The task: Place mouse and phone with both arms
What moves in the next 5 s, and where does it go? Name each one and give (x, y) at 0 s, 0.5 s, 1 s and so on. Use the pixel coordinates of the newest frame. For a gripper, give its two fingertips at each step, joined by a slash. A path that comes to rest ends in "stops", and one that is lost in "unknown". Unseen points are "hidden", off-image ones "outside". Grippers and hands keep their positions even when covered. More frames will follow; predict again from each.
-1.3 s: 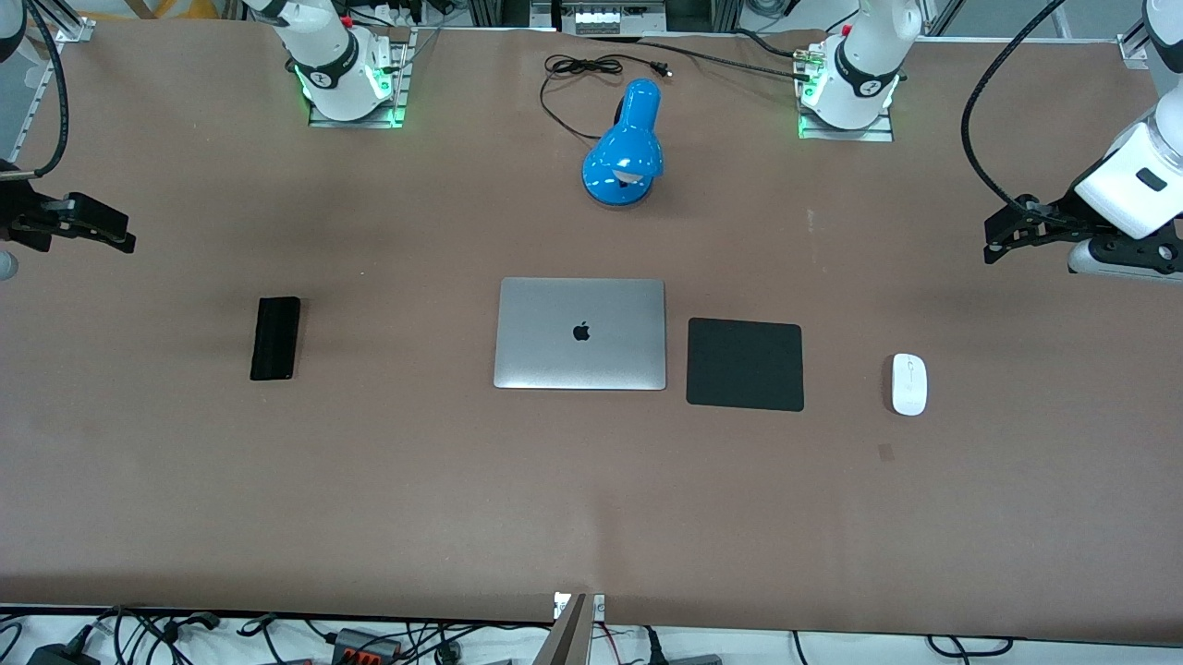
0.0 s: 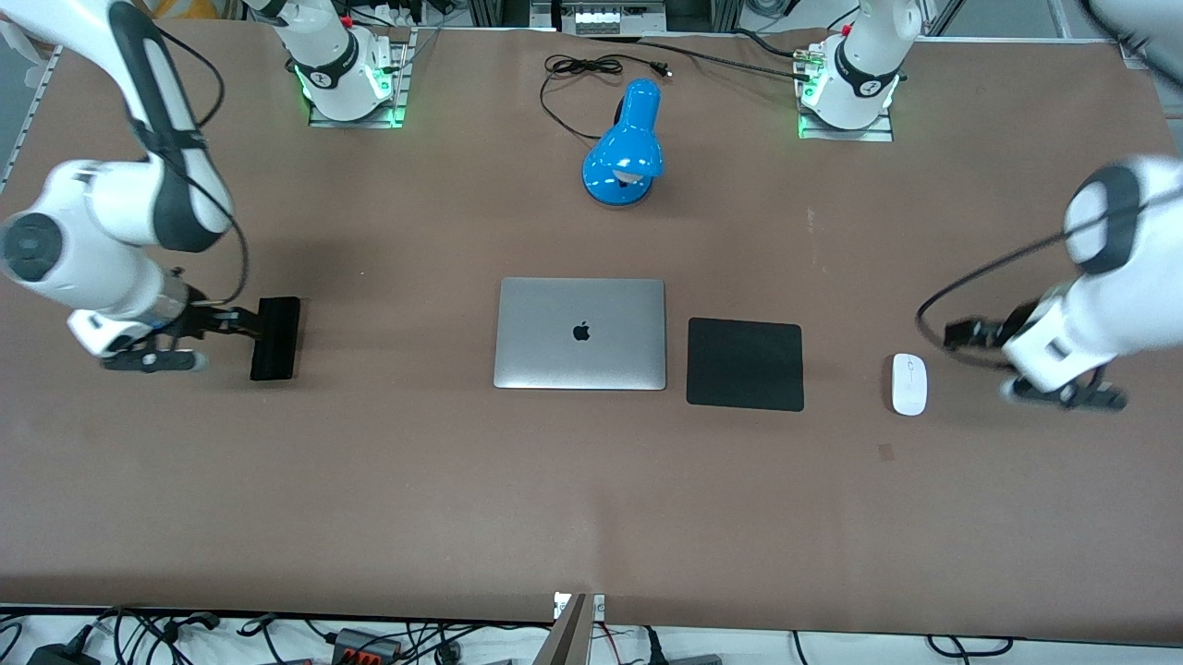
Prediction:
black phone: (275, 338) (275, 338) (276, 338) (282, 341) (289, 343) (372, 339) (428, 338) stops
white mouse: (908, 384) (908, 384) (908, 384) (928, 381) (948, 378) (869, 359) hidden (754, 369) stops
robot's left gripper: (948, 345)/(1010, 352) (902, 400)/(955, 411) (881, 385)/(929, 395) (889, 386)/(921, 393) (928, 384)/(963, 392) (855, 360)/(892, 362) (756, 374)/(790, 373) (738, 374)/(769, 374) (737, 384)/(785, 383) (828, 362)/(892, 360) (889, 288)/(956, 287)
robot's right gripper: (205, 334)/(257, 334) (249, 337)/(296, 333) (251, 343)/(297, 339) (255, 344)/(293, 341) (259, 348)/(298, 344) (355, 341)/(395, 338) (414, 340)/(451, 341) (402, 349)/(448, 351) (202, 334)/(262, 342) (69, 261)/(138, 278) (66, 254)/(140, 257)

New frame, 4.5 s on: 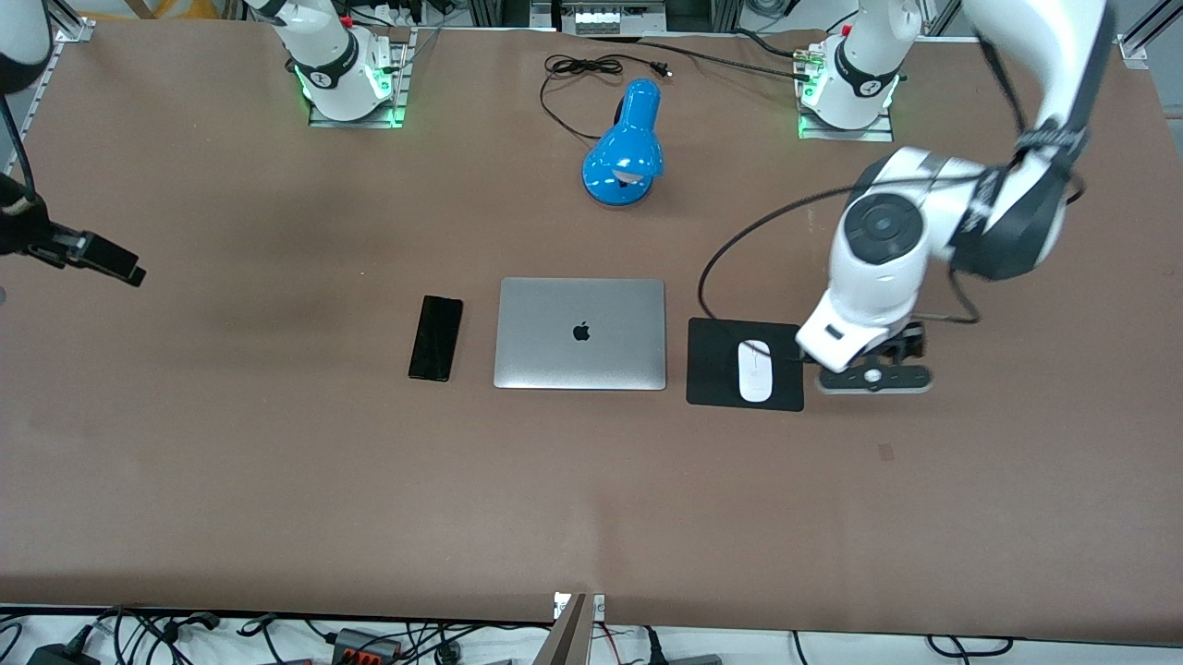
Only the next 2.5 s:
robot's left gripper: (827, 363)/(891, 361) (888, 290)/(955, 289) (940, 254)/(1007, 251) (967, 226)/(1040, 229) stops
robot's right gripper: (69, 262)/(138, 278) (66, 254)/(140, 258) (59, 244)/(135, 246) stops

